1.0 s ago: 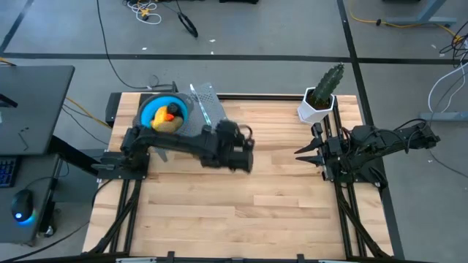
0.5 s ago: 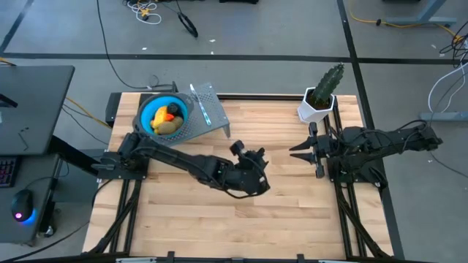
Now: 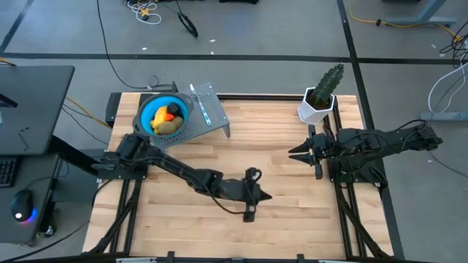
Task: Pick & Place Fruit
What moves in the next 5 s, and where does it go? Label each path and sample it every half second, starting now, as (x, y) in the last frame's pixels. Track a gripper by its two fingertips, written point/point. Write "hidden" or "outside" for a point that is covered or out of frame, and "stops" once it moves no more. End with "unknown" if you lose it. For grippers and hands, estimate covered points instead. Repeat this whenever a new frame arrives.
robot's left gripper: (272, 195)/(272, 195) (237, 179)/(237, 179) (203, 175)/(203, 175) (189, 169)/(189, 169) (189, 162)/(189, 163) stops
robot's right gripper: (289, 156)/(288, 152) (290, 149)/(290, 145) (285, 147)/(285, 143) (290, 141)/(290, 137) (286, 145)/(286, 141) (285, 146)/(286, 143) (287, 145)/(287, 141) (286, 146)/(286, 142) stops

